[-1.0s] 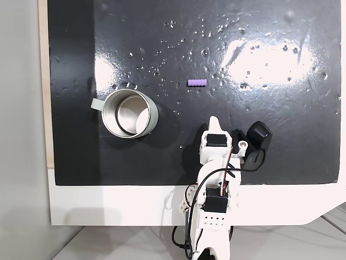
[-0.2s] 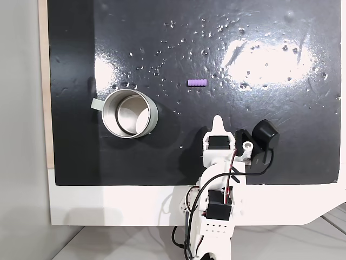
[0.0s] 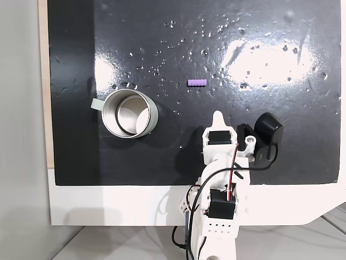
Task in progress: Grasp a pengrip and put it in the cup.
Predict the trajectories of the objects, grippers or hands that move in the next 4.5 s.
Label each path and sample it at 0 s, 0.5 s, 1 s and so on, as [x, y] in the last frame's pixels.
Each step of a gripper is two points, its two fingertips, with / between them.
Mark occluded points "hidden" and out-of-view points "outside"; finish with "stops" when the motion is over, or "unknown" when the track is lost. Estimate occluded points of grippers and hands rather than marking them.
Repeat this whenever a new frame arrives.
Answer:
gripper: [223, 112]/[223, 111] [222, 92]/[222, 79] [217, 85]/[218, 68] [205, 84]/[207, 67] [194, 91]/[195, 74] [199, 92]/[200, 81] [199, 92]/[199, 92] [189, 91]/[189, 90] [149, 106]/[149, 105] [129, 110]/[128, 109]

